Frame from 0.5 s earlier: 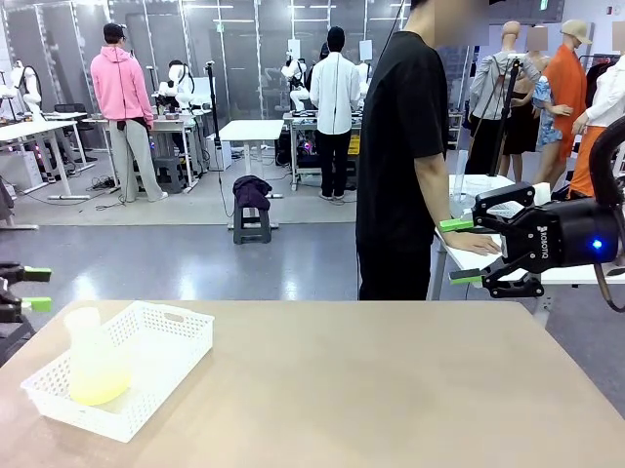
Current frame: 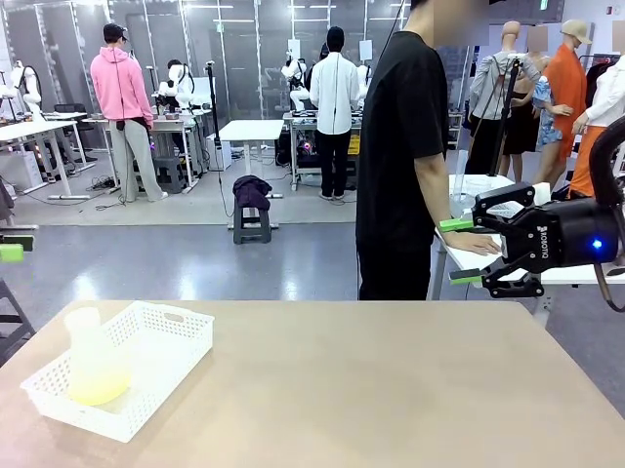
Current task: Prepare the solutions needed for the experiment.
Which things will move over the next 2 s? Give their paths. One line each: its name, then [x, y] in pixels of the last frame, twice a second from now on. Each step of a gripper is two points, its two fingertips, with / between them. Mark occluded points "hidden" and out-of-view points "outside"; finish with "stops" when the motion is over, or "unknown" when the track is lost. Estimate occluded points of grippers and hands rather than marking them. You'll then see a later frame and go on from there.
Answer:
robot's left gripper: [25, 255]/[34, 243] [29, 246]/[51, 269] [28, 249]/[52, 273] [28, 248]/[64, 290] [36, 266]/[66, 314]

